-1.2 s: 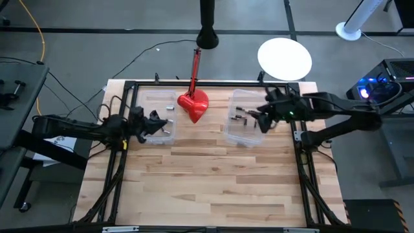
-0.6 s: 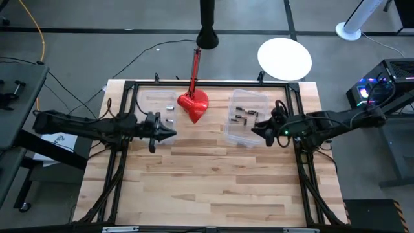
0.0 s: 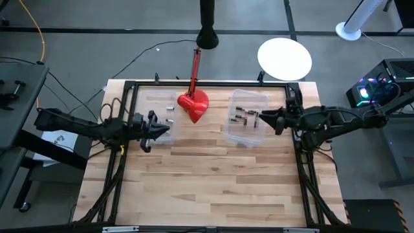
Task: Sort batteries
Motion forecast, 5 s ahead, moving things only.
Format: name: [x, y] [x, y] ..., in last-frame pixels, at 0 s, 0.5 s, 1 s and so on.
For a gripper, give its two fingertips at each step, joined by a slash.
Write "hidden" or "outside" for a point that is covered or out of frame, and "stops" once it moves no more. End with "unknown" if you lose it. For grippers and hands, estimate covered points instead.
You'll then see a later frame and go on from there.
robot's right gripper: [259, 116]/[261, 113] [258, 116]/[261, 112] [257, 124]/[257, 123] [260, 129]/[260, 129] stops

